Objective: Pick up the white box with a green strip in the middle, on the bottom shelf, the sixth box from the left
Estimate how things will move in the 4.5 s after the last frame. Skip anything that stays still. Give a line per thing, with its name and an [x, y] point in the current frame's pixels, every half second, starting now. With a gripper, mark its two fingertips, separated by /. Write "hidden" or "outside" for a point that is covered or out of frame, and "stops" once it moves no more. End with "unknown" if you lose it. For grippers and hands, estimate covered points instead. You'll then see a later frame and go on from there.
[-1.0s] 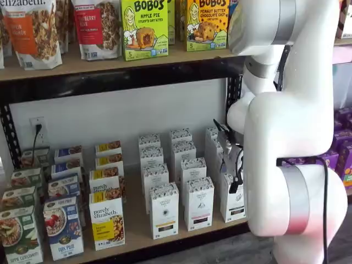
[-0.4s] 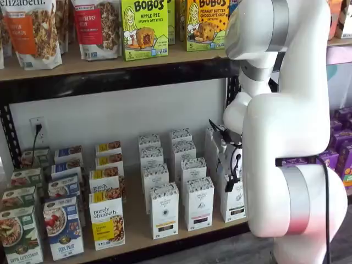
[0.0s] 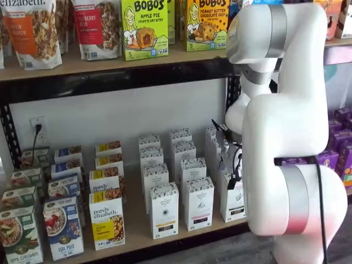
white box with green strip: [234, 197] [234, 197] [234, 197] [234, 197] [234, 197] [234, 197] [234, 197] [235, 200] [236, 205] [237, 211]
robot gripper: [230, 189]/[224, 175] [231, 190]/[225, 175] [233, 191]/[227, 177] [234, 191]/[228, 177] [236, 194]/[229, 180] [235, 194]/[230, 184] [234, 193]/[230, 185] [234, 196]/[231, 188] [235, 201]/[232, 193] [237, 205]/[233, 197]

